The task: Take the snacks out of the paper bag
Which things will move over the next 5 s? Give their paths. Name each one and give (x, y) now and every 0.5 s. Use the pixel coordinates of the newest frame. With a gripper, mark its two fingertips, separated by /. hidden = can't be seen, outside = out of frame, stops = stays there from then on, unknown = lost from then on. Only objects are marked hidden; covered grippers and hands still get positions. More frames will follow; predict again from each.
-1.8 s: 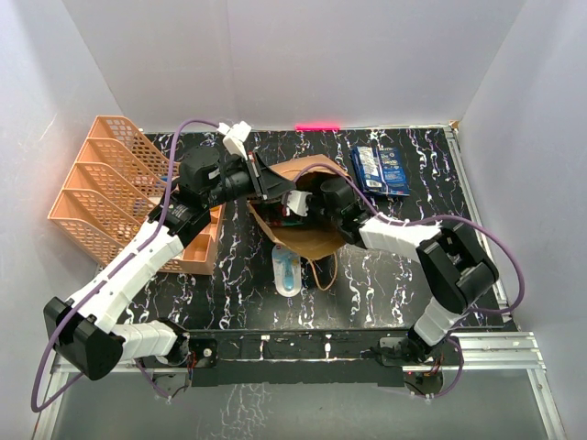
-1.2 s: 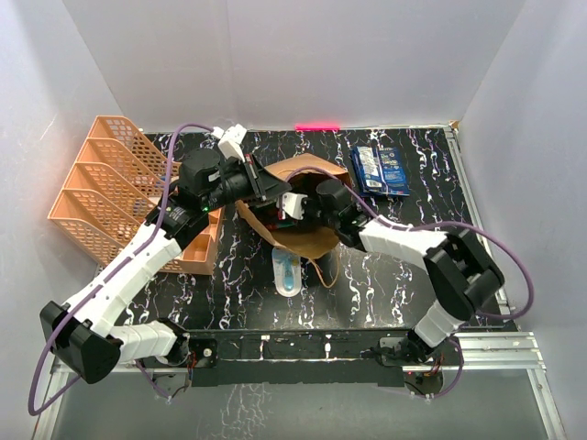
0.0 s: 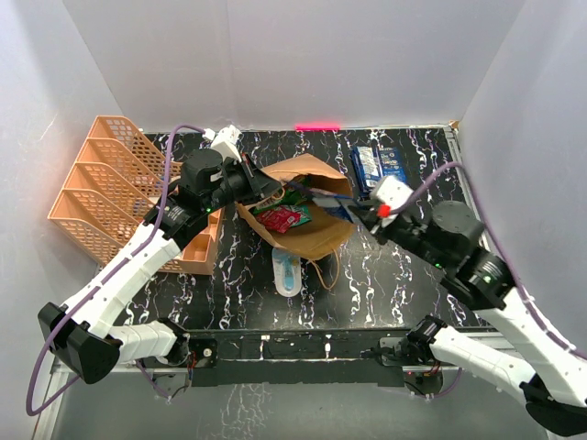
blue Burts crisp packet: (323, 200) (385, 117) hidden (377, 168) stops
robot's left gripper: (280, 184)/(281, 183) (278, 185)/(279, 185) (277, 187)/(278, 187) (276, 188)/(277, 187) (276, 188)/(277, 188) (276, 188)/(277, 187) (278, 189)/(279, 189) (282, 204)/(283, 204) (280, 217)/(281, 217) (281, 205)/(282, 205) (279, 206)/(280, 206)
robot's right gripper: (347, 205)/(348, 203) (390, 140)/(393, 140) (392, 145)/(394, 144) (392, 160)/(393, 159) (377, 167)/(380, 165) (364, 170)/(379, 163) (362, 187)/(391, 182) (351, 199)/(376, 184) (317, 270)/(317, 244) (296, 252)/(296, 232) (297, 260)/(297, 233)

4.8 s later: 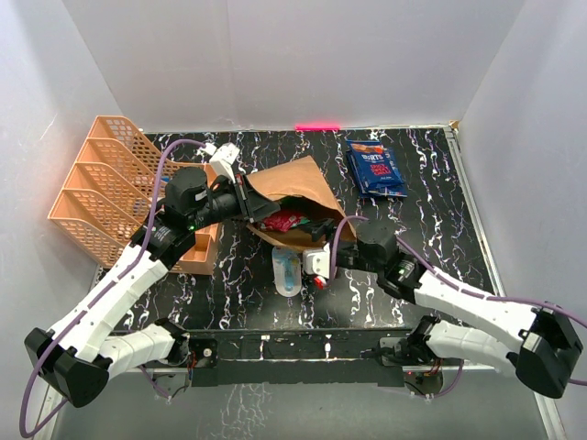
brown paper bag: (300, 206) (297, 212) (296, 213) (295, 213) (295, 216) (288, 224) (280, 229) stops
large green Chuba chips bag: (284, 202) hidden hidden hidden hidden (275, 229) (287, 226) (309, 220) (345, 202) (393, 177) (370, 221)
red snack packet: (281, 221) (281, 225) (280, 226) (279, 227) (279, 229) (277, 237) (273, 242) (270, 241) stops
teal snack packet: (289, 219) (289, 222) (288, 224) (287, 226) (288, 229) hidden hidden hidden (279, 234) stops
robot's left gripper: (279, 206)/(280, 206) (280, 205)/(281, 205) (281, 202)/(282, 202) (283, 204)/(284, 204) (281, 203)/(282, 203) (274, 192)/(275, 191) (267, 189)/(268, 189) (258, 184)/(259, 184) (252, 181)/(253, 181) stops
robot's right gripper: (296, 254)/(296, 227) (299, 245)/(299, 230) (294, 223)/(295, 206) (289, 204)/(289, 185) (283, 188)/(283, 184) (282, 208)/(282, 205) (296, 215)/(297, 212) (310, 215)/(312, 213) (387, 208)/(389, 206) (423, 190)/(426, 191) (384, 222)/(386, 223)

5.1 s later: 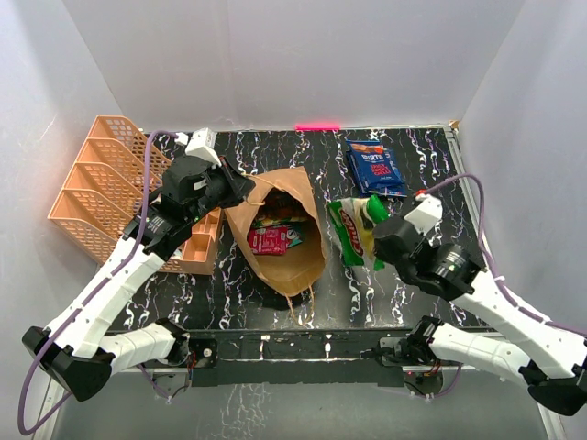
large green Chuba chips bag: (363, 233) (375, 243) (382, 244) (389, 246) stops
robot's right gripper: (379, 239)/(381, 240) (398, 244)/(400, 246) (431, 230)/(459, 253) (396, 222)/(418, 243) (399, 241)/(417, 267) (410, 213)/(431, 235) (307, 247)/(326, 229) (282, 296)/(281, 255) (278, 256)/(279, 228) (272, 237)/(274, 217) (269, 233)/(271, 213)

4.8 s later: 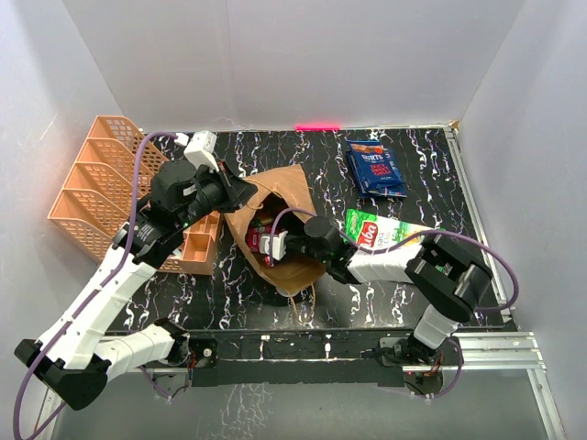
small green and yellow snack packet: (275, 217) (275, 217) (274, 217) hidden hidden hidden hidden (270, 245) (281, 249) (325, 212) (368, 179)
robot's left gripper: (255, 186)/(256, 186) (256, 186)/(258, 186) (258, 186)/(259, 186) (262, 187)/(263, 187) (266, 190)/(267, 190) (266, 191)/(267, 191) (263, 191)/(264, 191) (260, 188)/(262, 188) (258, 186)/(259, 186) (255, 184)/(256, 184) (252, 185)/(254, 184)
robot's right gripper: (272, 235)/(274, 215) (269, 231)/(271, 209) (268, 267)/(271, 243) (276, 227)/(280, 207) (272, 230)/(273, 212) (277, 216)/(278, 198) (277, 218)/(277, 215) (276, 233)/(276, 230) (298, 254)/(298, 250) (344, 196)/(347, 193) (366, 197)/(369, 196)

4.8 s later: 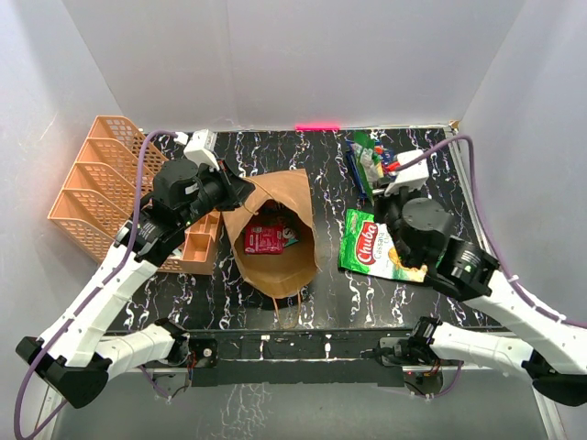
small green and yellow snack packet: (367, 163) (371, 209) (371, 226) (371, 235) (374, 241) (371, 243) stops
robot's right gripper: (375, 182)/(379, 181) (374, 213)/(376, 213) (372, 225)/(373, 226) (375, 233)/(376, 235) (384, 227)/(400, 242) (387, 229)/(407, 242) (371, 237)/(391, 249) (368, 207)/(394, 211) (291, 281)/(296, 241) (270, 279)/(272, 245) (267, 261)/(269, 236)

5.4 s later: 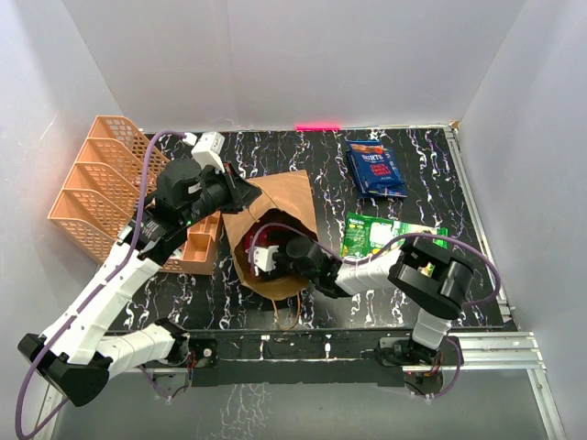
red snack packet: (263, 240) (262, 241) (262, 245) (259, 257) (301, 255) (362, 184) hidden (381, 241) stops
robot's right gripper: (269, 255)/(273, 232) (265, 244)/(267, 237) (263, 247)/(263, 245) (270, 259)/(270, 257) (309, 260)/(310, 257) (365, 187)/(368, 186) (381, 225)/(383, 225) (381, 235)/(383, 236) (366, 243)/(371, 243) (346, 222)/(380, 219) (279, 303)/(288, 263)

